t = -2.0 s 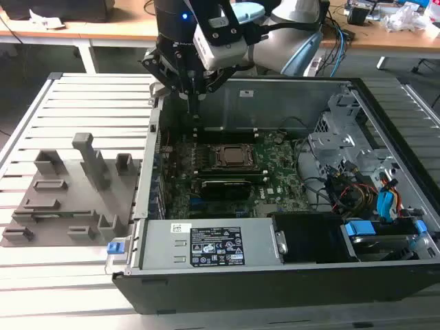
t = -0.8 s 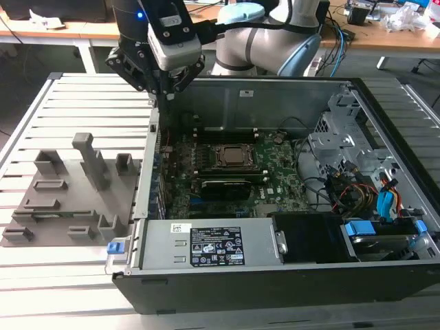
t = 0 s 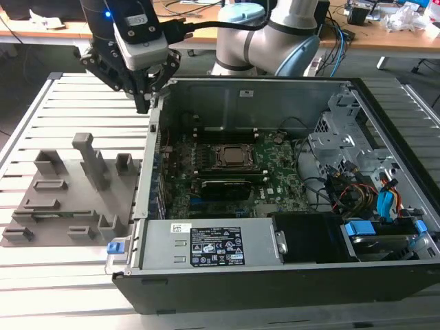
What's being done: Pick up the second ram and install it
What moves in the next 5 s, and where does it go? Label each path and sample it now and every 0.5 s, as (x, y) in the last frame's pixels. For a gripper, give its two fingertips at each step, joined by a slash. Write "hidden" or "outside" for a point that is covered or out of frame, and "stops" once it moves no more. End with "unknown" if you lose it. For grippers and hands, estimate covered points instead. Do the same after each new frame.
gripper: (144, 110)/(144, 110) (133, 110)/(133, 110) (119, 110)/(119, 110) (103, 111)/(102, 111) (87, 111)/(87, 111) (71, 111)/(71, 111) (56, 111)/(56, 111) (44, 111)/(44, 111) (29, 111)/(29, 111) (15, 111)/(15, 111) (10, 112)/(10, 112)

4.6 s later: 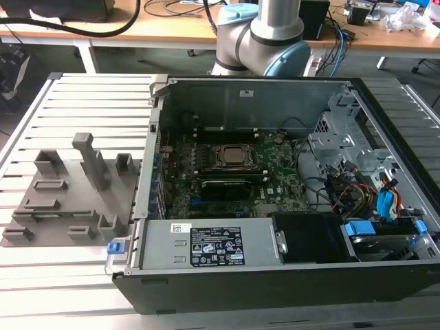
gripper: (13, 111)/(13, 111) (10, 112)/(10, 112) (8, 116)/(7, 116) (5, 121)/(4, 121) stops

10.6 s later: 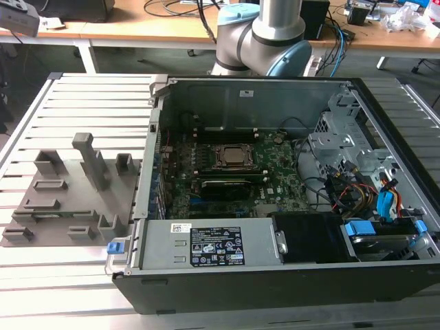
gripper: (7, 122)/(1, 132) (13, 130)/(7, 139) (16, 135)/(10, 145) (18, 139)/(12, 148) (20, 143)/(15, 152) (22, 146)/(17, 155) (23, 148)/(18, 157) (25, 151)/(20, 161) (26, 154)/(22, 163) (28, 156)/(23, 166) (29, 158)/(24, 168)

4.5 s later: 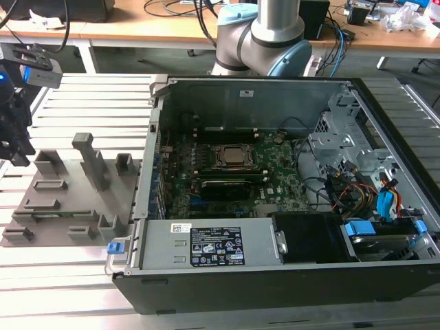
gripper: (28, 156)/(23, 166) (29, 158)/(24, 168) (31, 161)/(26, 171) (32, 164)/(28, 173) (33, 165)/(29, 175) (34, 167)/(30, 177) (36, 169)/(31, 179) (38, 173)/(34, 183) (39, 175)/(35, 185) (40, 177)/(36, 186) (41, 179)/(37, 189)

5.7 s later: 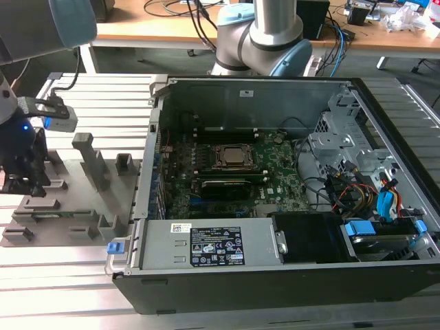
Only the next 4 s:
gripper: (42, 190)/(39, 200) (53, 201)/(49, 211) (56, 211)/(52, 221) (57, 212)/(54, 222) (57, 212)/(54, 222) (56, 215)/(55, 219) stops

